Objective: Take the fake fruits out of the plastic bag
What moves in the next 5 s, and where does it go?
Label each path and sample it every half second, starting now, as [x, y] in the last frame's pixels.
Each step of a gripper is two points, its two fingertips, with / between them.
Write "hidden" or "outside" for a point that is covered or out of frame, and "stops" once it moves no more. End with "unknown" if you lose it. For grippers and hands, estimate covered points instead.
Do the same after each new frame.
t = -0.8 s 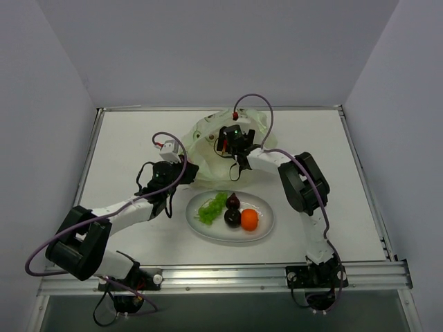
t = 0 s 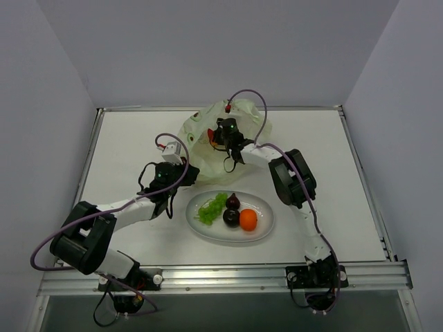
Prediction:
pale green plastic bag: [223, 142] [223, 142] [221, 140] [223, 142] [227, 143] [230, 140] [230, 134] [230, 129] [230, 131] [231, 140] [231, 141]
red pear-shaped fruit: [214, 137] [215, 137] [214, 137] [218, 138] [217, 169] [215, 207] [217, 221] [221, 225] stops
orange: [248, 219] [248, 219] [248, 219] [248, 219] [248, 219] [249, 219] [254, 218] [259, 218] stops
robot's left gripper: [198, 169]/[198, 169] [198, 169]/[198, 169] [199, 169]/[199, 169] [199, 170]/[199, 170] [200, 162]/[200, 162] [207, 155]/[207, 155] [209, 148]/[209, 148] [217, 124]/[217, 124] [225, 102]/[225, 102] [213, 156]/[213, 156] [208, 152]/[208, 152]
robot's right gripper: [214, 133]/[218, 134] [214, 134]/[227, 136] [205, 133]/[217, 134] [211, 140]/[221, 141] [209, 153]/[218, 152] [211, 213]/[220, 207] [210, 226]/[222, 215] [213, 212]/[224, 203] [235, 161]/[245, 159] [236, 131]/[243, 130] [228, 143]/[233, 143]

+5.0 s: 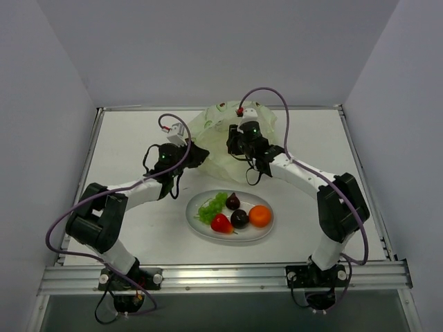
red-orange mango: [235, 144] [235, 144] [234, 144] [232, 157] [226, 179] [227, 200] [227, 207] [226, 203] stops
robot's left gripper: [208, 152]/[208, 152] [209, 156]/[209, 156] [209, 153]/[209, 153] [209, 153]/[209, 153] [209, 145]/[209, 145] [209, 147]/[209, 147] [210, 148]/[210, 148] [209, 147]/[209, 147] [209, 148]/[209, 148] [185, 144]/[204, 140] [139, 165]/[164, 163]
robot's right gripper: [228, 143]/[233, 143] [227, 142]/[241, 144] [230, 137]/[244, 139] [229, 139]/[241, 140] [219, 175]/[229, 171] [218, 202]/[228, 196] [214, 209]/[228, 199] [221, 193]/[236, 184] [265, 167]/[266, 167] [277, 161]/[302, 165] [317, 159]/[338, 172]

